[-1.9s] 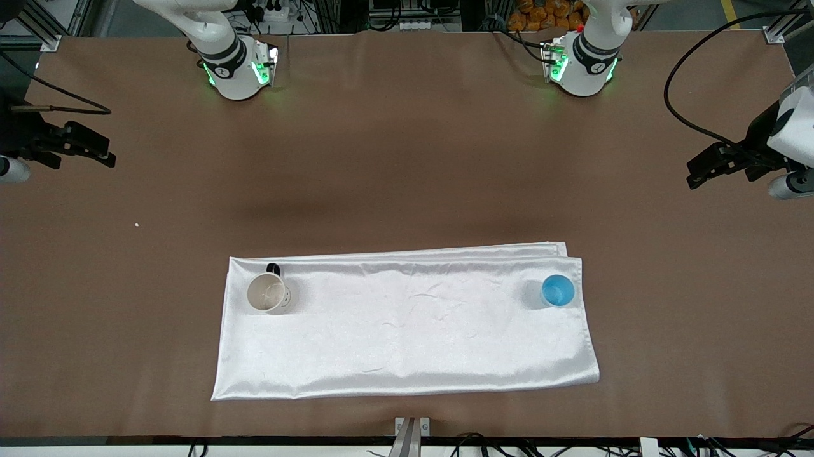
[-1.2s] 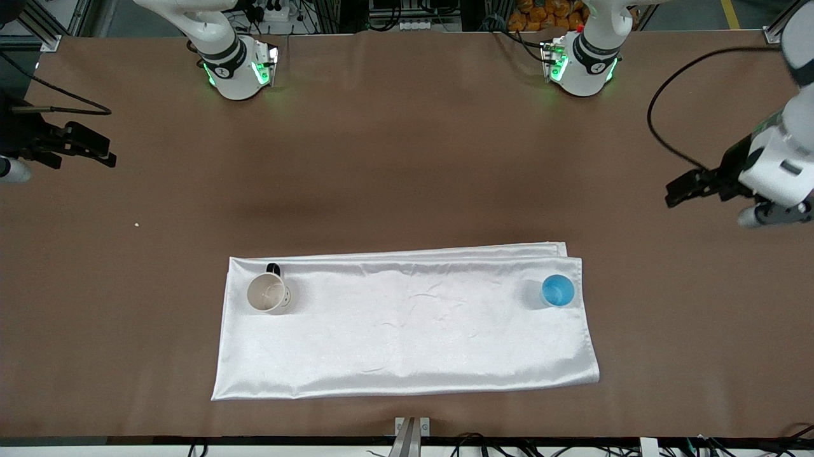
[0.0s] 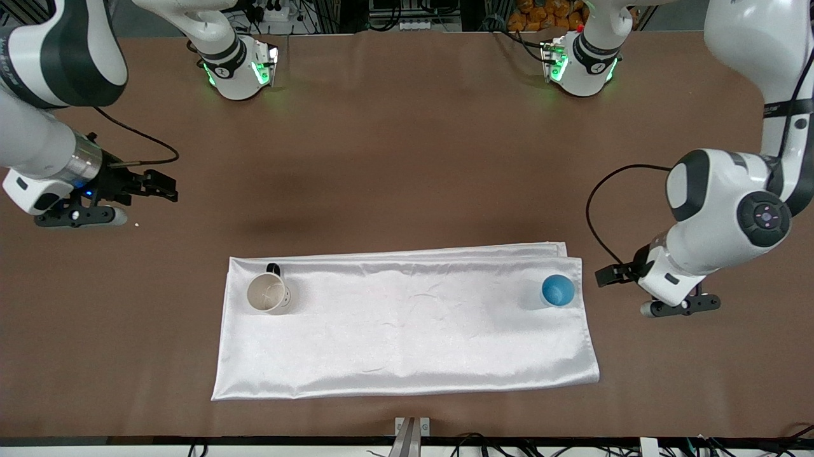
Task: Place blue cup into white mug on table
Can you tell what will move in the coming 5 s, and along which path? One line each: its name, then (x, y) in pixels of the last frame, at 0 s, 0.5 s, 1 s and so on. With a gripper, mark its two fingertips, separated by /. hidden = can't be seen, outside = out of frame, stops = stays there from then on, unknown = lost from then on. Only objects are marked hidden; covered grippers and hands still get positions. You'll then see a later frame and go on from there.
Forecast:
blue cup: (557, 291) (557, 291) (557, 291) (557, 291) (560, 293) (567, 280) (541, 257) (487, 228) (417, 204) (396, 210) (421, 228)
white mug with black handle: (268, 293) (268, 293) (268, 293) (268, 293) (268, 293) (270, 294) (274, 298) (279, 303) (289, 293) (318, 258) (347, 221)
robot's left gripper: (600, 284)/(638, 278) (560, 293)/(595, 288) (557, 295)/(591, 289) (562, 293)/(580, 290) (571, 292)/(573, 292) (581, 285)/(582, 285) (564, 257)/(565, 257) (501, 228)/(502, 228) (421, 200)/(423, 200) (406, 207)/(407, 206) (436, 225)/(438, 224)
robot's right gripper: (132, 201)/(175, 197) (149, 208)/(190, 204) (183, 229)/(221, 224) (222, 252)/(258, 248) (246, 270)/(280, 267) (254, 281)/(287, 278) (264, 284)/(287, 283) (278, 285)/(282, 284) (290, 277)/(294, 276) (323, 239)/(327, 239) (350, 203)/(354, 203)

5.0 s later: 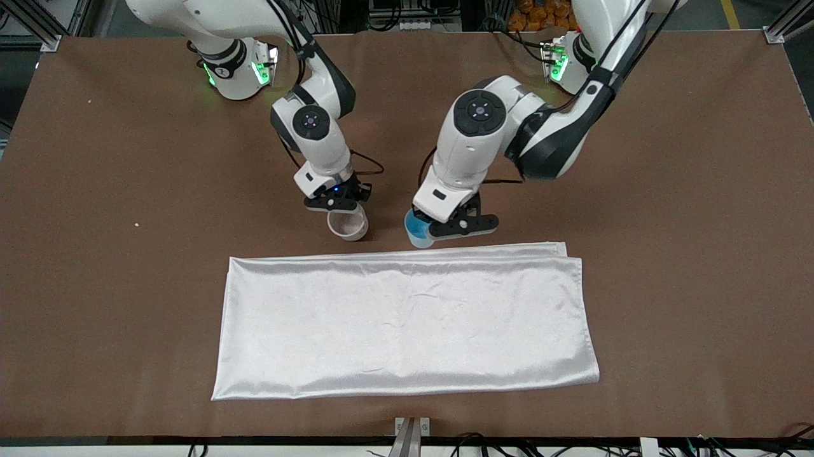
blue cup: (421, 228) (453, 231) (452, 231) (452, 231) (442, 226) (432, 219) (400, 193) (385, 188) stops
white mug with black handle: (347, 221) (375, 194) stops
robot's left gripper: (436, 225)/(438, 224) (470, 229)/(472, 229) (469, 228)/(470, 228) (468, 228)/(470, 228) (459, 222)/(461, 222) (452, 217)/(453, 217) (413, 188)/(415, 188) (387, 174)/(389, 174) (385, 180)/(386, 180) (378, 184)/(397, 183) (377, 193)/(417, 190)
robot's right gripper: (350, 203)/(354, 203) (379, 176)/(383, 177) (388, 170)/(391, 170) (380, 168)/(402, 174) (366, 157)/(394, 167) (294, 207)/(326, 216) (197, 243)/(232, 247) (180, 240)/(216, 241) (152, 220)/(194, 222) (119, 203)/(168, 203) (96, 194)/(147, 189)

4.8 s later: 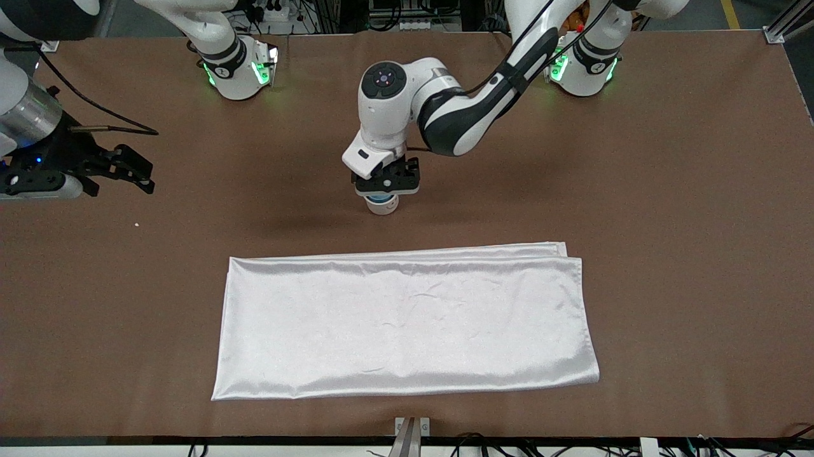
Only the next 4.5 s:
robot's left gripper: (366, 187)/(402, 185) (425, 202)/(471, 198) (532, 219)/(583, 212) (609, 224)/(663, 218) (634, 212)/(681, 206) (634, 210)/(682, 206) (645, 207)/(694, 203) (672, 209)/(723, 204) (677, 198)/(732, 195) (682, 198)/(737, 195)
robot's right gripper: (100, 192)/(151, 190) (90, 194)/(142, 189) (84, 193)/(138, 187) (74, 182)/(129, 176) (74, 181)/(129, 176) (75, 182)/(130, 176) stops

